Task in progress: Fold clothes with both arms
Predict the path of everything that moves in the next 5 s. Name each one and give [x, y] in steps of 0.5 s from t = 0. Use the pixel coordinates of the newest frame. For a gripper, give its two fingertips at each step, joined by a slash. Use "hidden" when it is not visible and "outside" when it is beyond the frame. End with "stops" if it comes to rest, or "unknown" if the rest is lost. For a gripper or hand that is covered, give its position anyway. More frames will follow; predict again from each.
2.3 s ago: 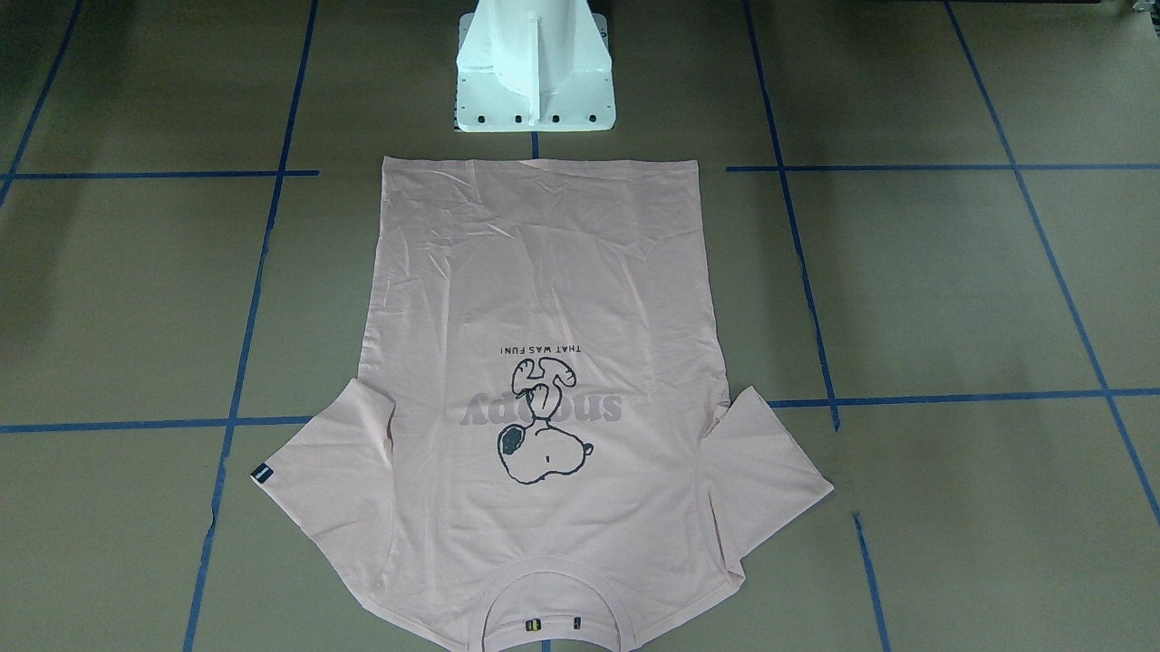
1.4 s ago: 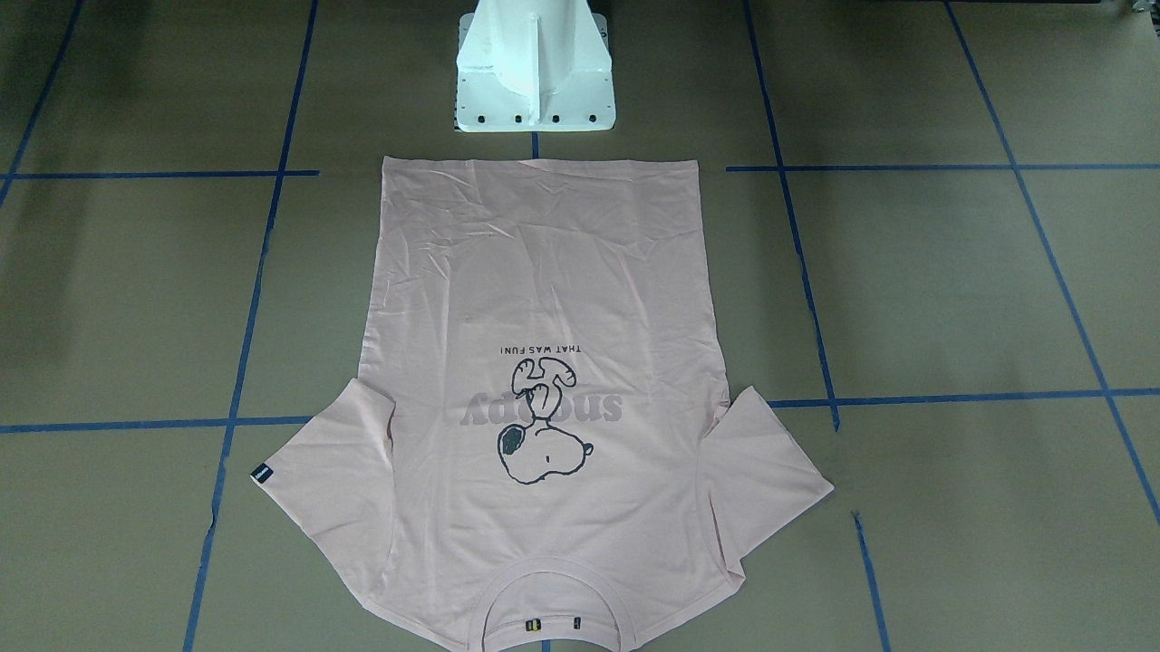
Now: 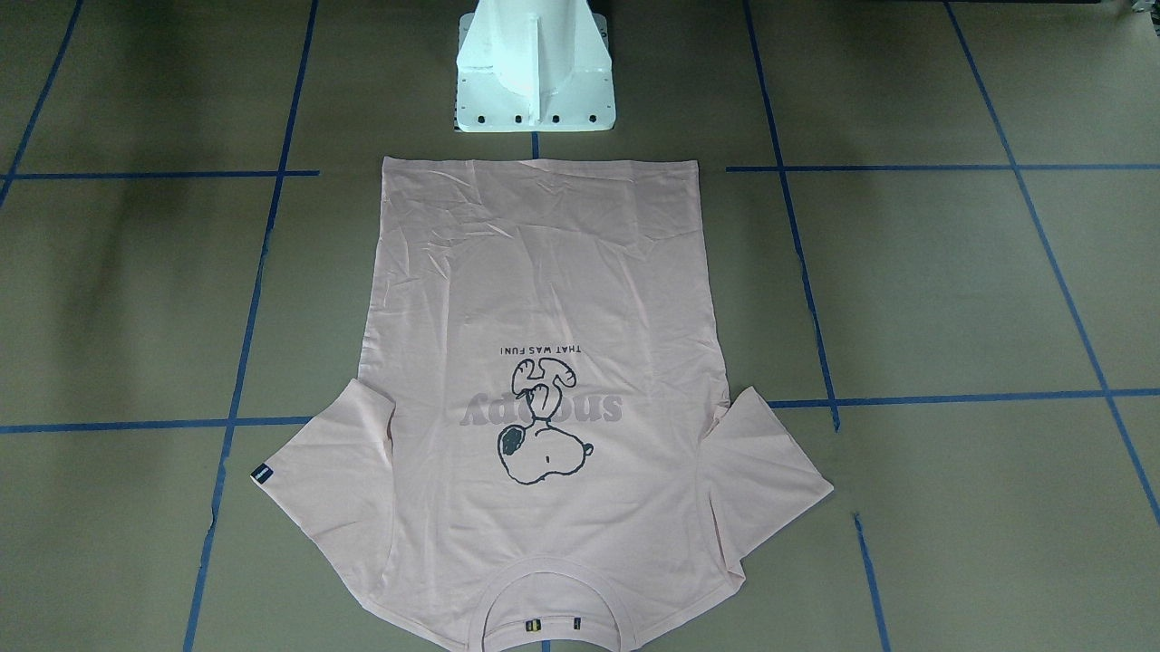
robot's left gripper: outside [1151, 340]/[1065, 302] [1104, 350]/[1021, 313] stops
robot's right gripper: outside [169, 461]/[86, 466] [259, 487]/[210, 487] [285, 492]/[240, 493] [285, 486]/[241, 487] [278, 482]/[236, 483] [280, 480]/[239, 480] [282, 478]/[246, 478] [272, 478]/[267, 478] [294, 474]/[293, 474] [369, 474]/[368, 473]

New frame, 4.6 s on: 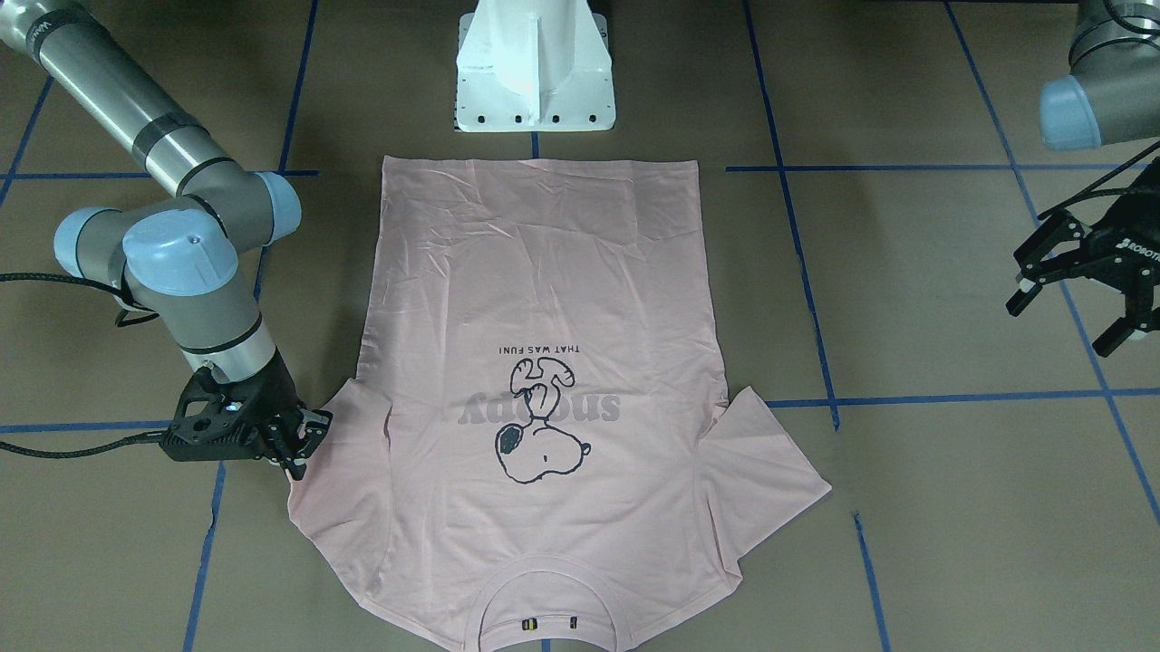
robot's left gripper: [1094, 351]/[1013, 314] [1095, 353]/[1013, 316] [1095, 353]/[1014, 316] [1094, 354]/[1013, 317] [1029, 370]/[955, 341] [944, 417]/[890, 404] [878, 469]/[831, 466] [858, 492]/[816, 490] [851, 495]/[814, 493] [837, 492]/[807, 490] [819, 489]/[819, 489]
robot's right gripper: [301, 474]/[299, 474] [378, 475]/[377, 474] [417, 478]/[415, 478] [451, 476]/[413, 473] [404, 465]/[324, 469] [213, 409]/[125, 428] [183, 393]/[95, 412] stops

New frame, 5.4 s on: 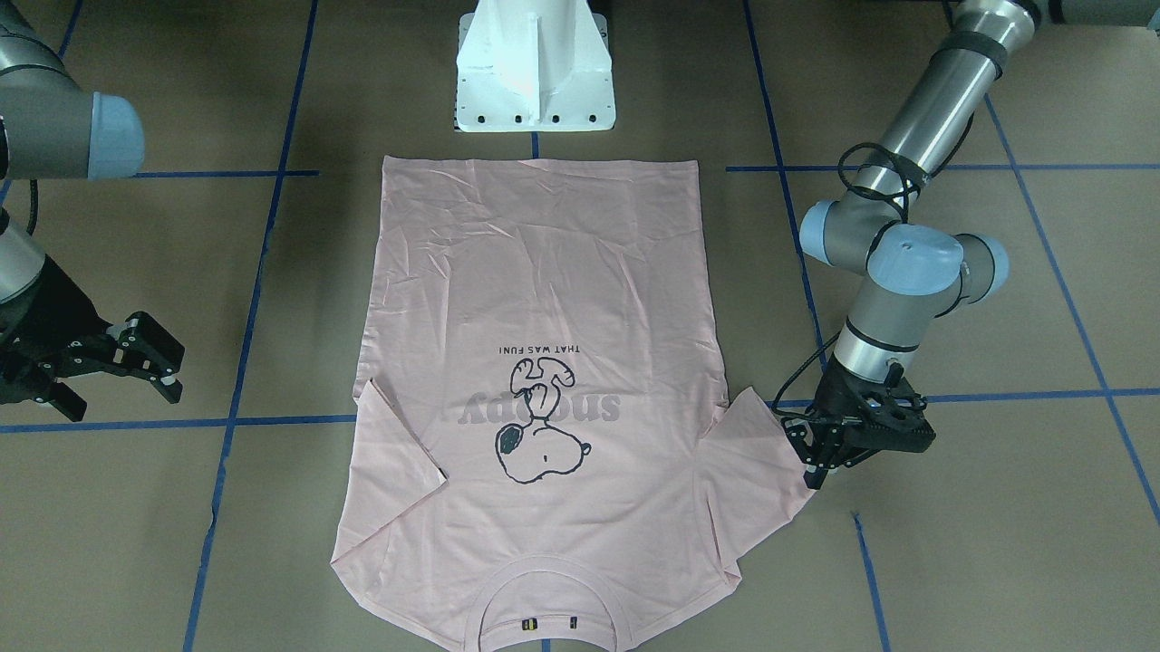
robot's left gripper: [812, 485]/[811, 485] [820, 454]/[820, 454] [802, 426]/[802, 426] [728, 432]/[728, 432] [680, 471]/[680, 471] [669, 461]/[652, 463] [695, 381]/[625, 377] [701, 274]/[635, 259] [690, 203]/[635, 194] [697, 181]/[669, 180] [705, 175]/[677, 174]
robot's right gripper: [177, 397]/[88, 415] [178, 398]/[89, 415] [179, 397]/[90, 415] [180, 398]/[90, 415] [184, 397]/[96, 415] [190, 394]/[101, 412] [275, 355]/[193, 368] [398, 256]/[330, 257] [417, 178]/[360, 175] [421, 167]/[365, 165] [421, 166]/[365, 164]

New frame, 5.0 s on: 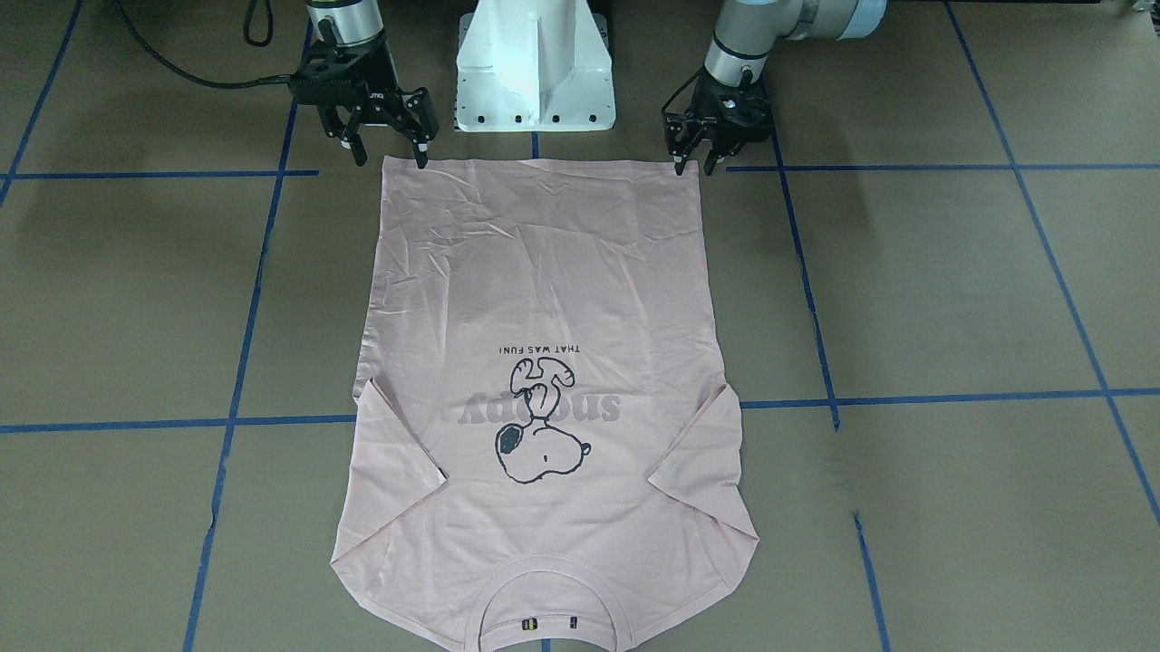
robot's left gripper: [705, 175]/[677, 174] [705, 176]/[679, 175] [693, 174]/[687, 174] [687, 170]/[686, 170] [684, 168]/[683, 168] [682, 167]/[681, 167] [681, 167]/[680, 167] [681, 167]/[680, 167] [681, 167]/[680, 167] [681, 167]/[680, 167] [674, 141]/[673, 140]
robot's right gripper: [421, 166]/[365, 164] [422, 166]/[365, 164] [422, 166]/[365, 164] [421, 165]/[365, 163] [424, 166]/[380, 162] [419, 168]/[382, 164] [404, 171]/[374, 167] [399, 172]/[378, 169] [396, 172]/[381, 170] [392, 169]/[391, 169] [376, 149]/[375, 149]

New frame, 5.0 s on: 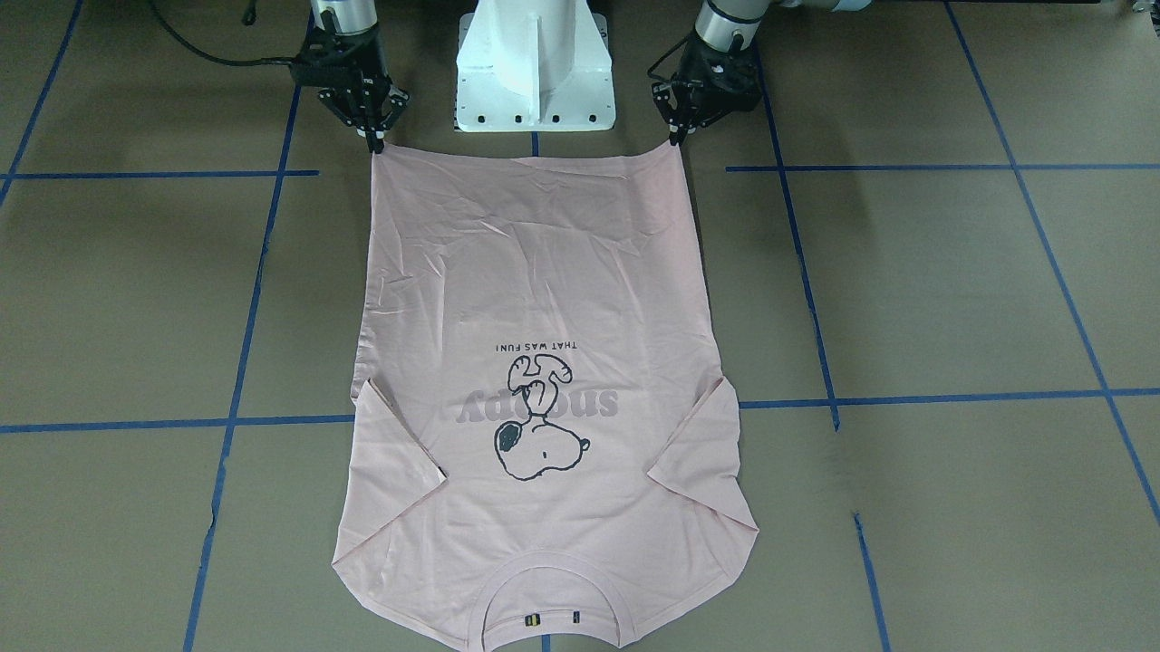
pink Snoopy T-shirt: [540, 407] [539, 267] [543, 287] [547, 326] [551, 342] stops
robot's left gripper: [674, 146]/[673, 145] outside [684, 22]/[683, 21] [734, 166]/[732, 166] [755, 272]/[754, 272] [760, 351]/[758, 351] [757, 377]/[755, 377] [764, 373]/[739, 373] [803, 312]/[736, 306] [756, 246]/[698, 244] [704, 223]/[676, 224]
robot's right gripper: [379, 151]/[377, 151] [335, 46]/[334, 46] [334, 48]/[332, 48] [363, 198]/[361, 197] [354, 340]/[352, 340] [377, 414]/[376, 414] [376, 431]/[375, 431] [387, 431]/[374, 430] [396, 402]/[333, 406] [380, 362]/[304, 369] [378, 360]/[302, 367]

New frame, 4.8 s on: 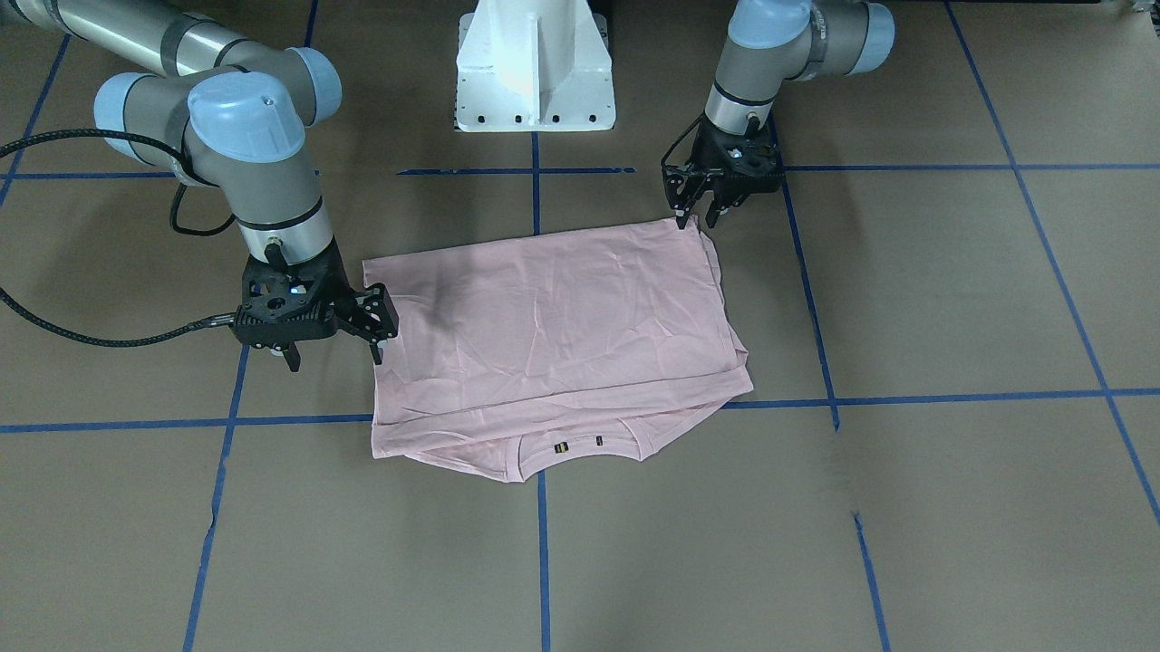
robot's left gripper: [711, 227]/[679, 228] [699, 218]/[672, 218] [701, 219]/[675, 220] [691, 220]/[683, 220] [699, 229]/[698, 229] [734, 258]/[734, 258] [735, 250]/[711, 249] [721, 232]/[679, 231] [704, 224]/[669, 223] stops

